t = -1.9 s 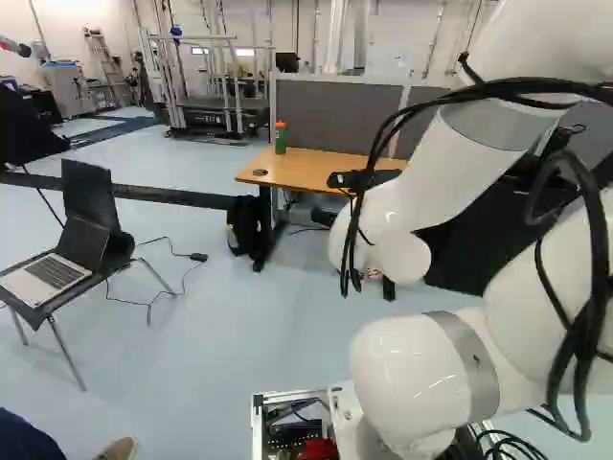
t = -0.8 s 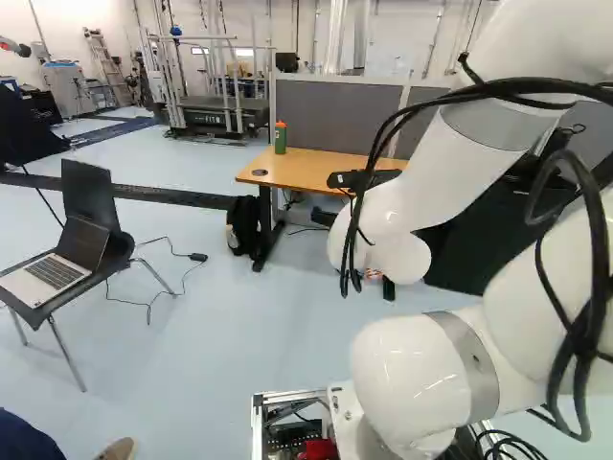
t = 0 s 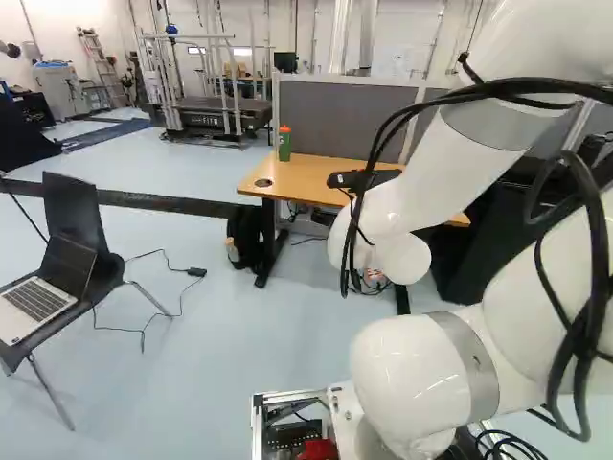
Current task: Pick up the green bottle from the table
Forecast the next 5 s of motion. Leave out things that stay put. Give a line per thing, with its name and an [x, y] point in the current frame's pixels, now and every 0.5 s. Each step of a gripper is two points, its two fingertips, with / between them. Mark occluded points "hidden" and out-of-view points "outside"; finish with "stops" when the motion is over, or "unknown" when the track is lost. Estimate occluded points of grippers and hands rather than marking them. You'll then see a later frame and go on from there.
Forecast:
green bottle with orange cap: [284, 144] [287, 149] [290, 154] [293, 162] [296, 169] [296, 171] [296, 171] [296, 171] [296, 171] [296, 171] hidden
robot's right gripper: [314, 210]/[356, 210] [314, 210]/[356, 210] [314, 210]/[356, 210] [314, 210]/[356, 210] [314, 210]/[356, 210] [310, 202]/[349, 202] [303, 195]/[341, 194] [293, 188]/[329, 186] [285, 182]/[319, 179] [282, 176]/[314, 174] [281, 171]/[312, 169]

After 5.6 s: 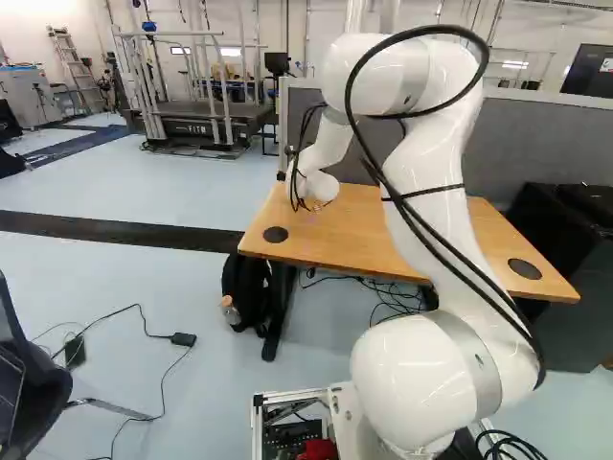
green bottle with orange cap: hidden hidden hidden hidden hidden hidden [313, 162] [320, 158] [325, 162] [330, 167] [334, 174]
robot's right gripper: [280, 174]/[310, 172] [280, 174]/[308, 173] [283, 171]/[302, 170] [288, 173]/[300, 173] [292, 171]/[305, 170] [297, 167]/[310, 166] [303, 163]/[317, 162] [309, 160]/[324, 160] [311, 165]/[327, 164] [313, 170]/[330, 170] [315, 176]/[332, 175]

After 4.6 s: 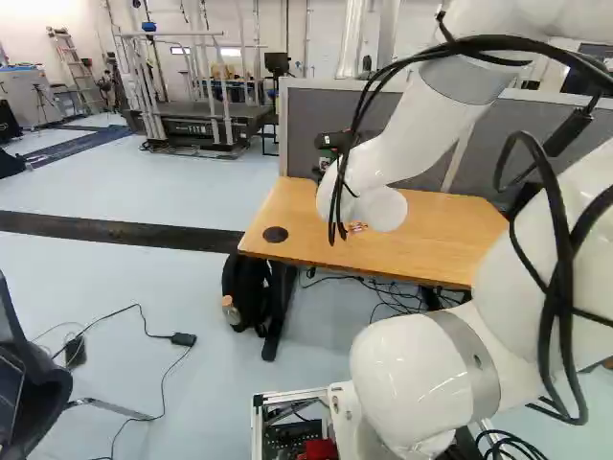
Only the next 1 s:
green bottle with orange cap: [330, 169] [334, 175] [340, 194]
robot's right gripper: [313, 170]/[330, 170] [316, 178]/[333, 178] [321, 196]/[338, 196]

